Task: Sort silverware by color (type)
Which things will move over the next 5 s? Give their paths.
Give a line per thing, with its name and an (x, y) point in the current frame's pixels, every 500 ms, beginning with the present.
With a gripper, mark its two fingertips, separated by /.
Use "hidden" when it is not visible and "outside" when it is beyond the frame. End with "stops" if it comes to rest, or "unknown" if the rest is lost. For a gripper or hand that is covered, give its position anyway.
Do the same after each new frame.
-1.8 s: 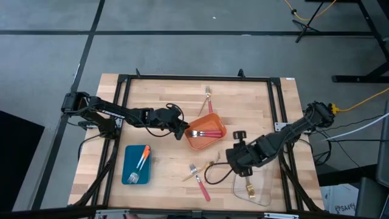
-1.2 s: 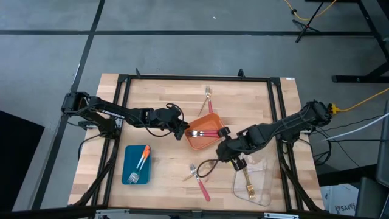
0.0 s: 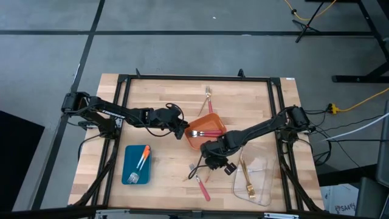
orange-handled fork: (212, 167) (212, 167) (213, 168) (213, 167) (213, 167) (213, 168) (211, 166) (209, 165) (208, 163) (195, 160) (181, 158)
robot's left gripper: (188, 123)/(190, 125) (188, 123)/(190, 125) (188, 123)/(190, 125) (188, 123)/(190, 125) (188, 123)/(190, 125) (188, 123)/(190, 125) (188, 123)/(190, 125) (188, 123)/(190, 125) (188, 123)/(188, 125) (178, 121)/(178, 125) (173, 120)/(174, 125)
robot's right gripper: (215, 166)/(213, 164) (214, 163)/(212, 161) (216, 163)/(214, 161) (214, 162)/(212, 160) (216, 166)/(214, 164) (217, 166)/(215, 163) (215, 164)/(215, 163) (215, 163)/(215, 163) (213, 160)/(213, 160) (197, 153)/(197, 153) (179, 152)/(179, 152)

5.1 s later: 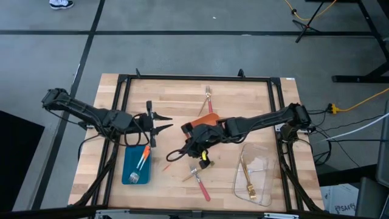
orange-handled fork: (178, 158) (196, 137) (218, 119) (216, 121) (209, 123) (201, 125) (196, 126) (195, 126) (194, 127) (193, 126) (179, 134)
robot's left gripper: (173, 119)/(173, 124) (173, 125)/(174, 129) (180, 127)/(181, 131) (192, 124)/(193, 129) (198, 123)/(199, 127) (198, 123)/(199, 127) (198, 123)/(199, 127) (198, 123)/(199, 127) (198, 125)/(198, 125) (198, 125)/(198, 125) (183, 129)/(183, 129)
robot's right gripper: (180, 152)/(180, 152) (201, 129)/(201, 129) (218, 119)/(218, 119) (213, 121)/(213, 121) (207, 123)/(207, 123) (198, 125)/(198, 125) (197, 127)/(197, 127) (196, 127)/(196, 127) (196, 127)/(196, 127) (197, 129)/(196, 125) (201, 131)/(200, 126)

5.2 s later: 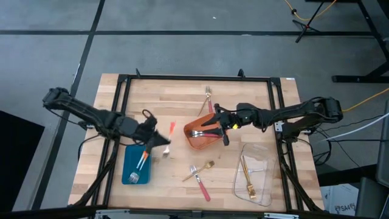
orange-handled fork: (170, 139) (148, 158) (144, 161) (140, 164) stops
robot's left gripper: (171, 142)/(171, 142) (150, 161)/(150, 161) (141, 159)/(141, 159) (141, 160)/(141, 160) (139, 162)/(139, 162) (138, 161)/(140, 162) (138, 164)/(140, 165) (152, 164)/(153, 166) (164, 150)/(165, 152) (169, 134)/(170, 137) (170, 129)/(171, 131)
robot's right gripper: (202, 131)/(201, 126) (202, 131)/(201, 126) (203, 131)/(202, 125) (210, 133)/(208, 128) (210, 133)/(208, 128) (210, 133)/(208, 128) (211, 139)/(208, 133) (210, 144)/(208, 138) (212, 146)/(210, 140) (214, 152)/(212, 147) (216, 164)/(214, 158)

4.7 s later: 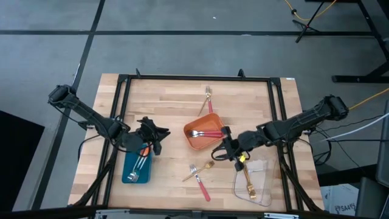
robot's right gripper: (215, 157)/(213, 151) (211, 169)/(209, 163) (205, 171)/(203, 166) (204, 170)/(202, 165) (204, 170)/(202, 166) (204, 172)/(202, 167) (204, 171)/(203, 168) (203, 170)/(203, 170) (202, 170)/(202, 170) (201, 169)/(201, 169) (211, 166)/(211, 166)

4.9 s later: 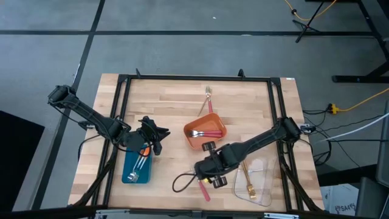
gold fork: (200, 168) (216, 169) (230, 167) (246, 166) (252, 171) (246, 170) (249, 173) (250, 173) stops
robot's right gripper: (208, 166)/(208, 166) (222, 169)/(222, 169) (239, 169)/(239, 169) (253, 168)/(253, 168) (255, 176)/(255, 176) (247, 176)/(247, 176) (253, 179)/(253, 179) (254, 176)/(254, 176) (251, 180)/(251, 180) stops

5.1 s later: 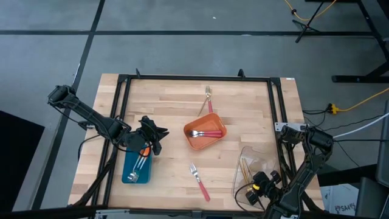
robot's right gripper: (252, 181)/(254, 180) (256, 180)/(258, 178) (250, 180)/(252, 178) (224, 175)/(226, 172) (204, 162)/(206, 159) (199, 163)/(200, 160) (196, 173)/(197, 171) (196, 179)/(198, 177) stops

